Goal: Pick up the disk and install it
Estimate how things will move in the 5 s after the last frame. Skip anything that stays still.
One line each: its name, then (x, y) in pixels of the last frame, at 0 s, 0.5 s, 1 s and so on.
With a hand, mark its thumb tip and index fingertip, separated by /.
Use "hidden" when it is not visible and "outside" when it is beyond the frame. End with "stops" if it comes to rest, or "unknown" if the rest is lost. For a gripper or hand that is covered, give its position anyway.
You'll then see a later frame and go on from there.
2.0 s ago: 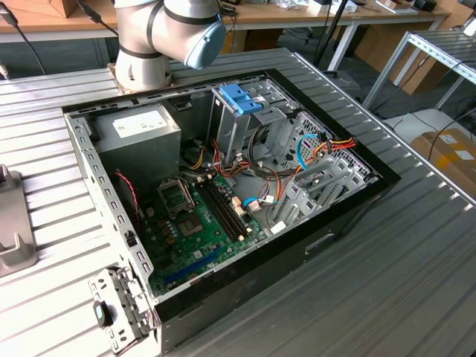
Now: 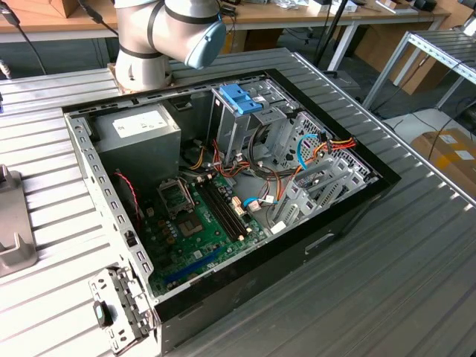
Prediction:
hard disk in blue caddy: (1, 103) (2, 100) (3, 98) (4, 95) (5, 91) (6, 88) (7, 85) (8, 82) (8, 79) (9, 77) (10, 74)
white-gloved human hand: outside outside outside outside outside outside outside outside (457, 55)/(453, 51) (455, 58)/(451, 56) (453, 62)/(449, 62)

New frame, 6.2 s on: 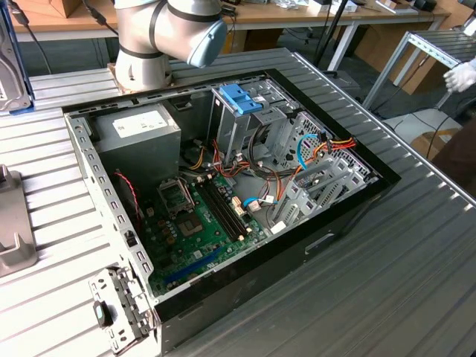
hard disk in blue caddy: (12, 67) (13, 66) (14, 65) (15, 64) (16, 63) (17, 63) (17, 62) stops

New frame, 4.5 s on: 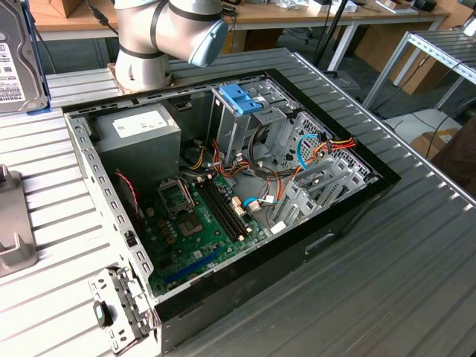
white-gloved human hand: outside outside outside outside outside outside outside outside (461, 44)/(456, 38) (444, 51)/(438, 46) (443, 52)/(437, 46)

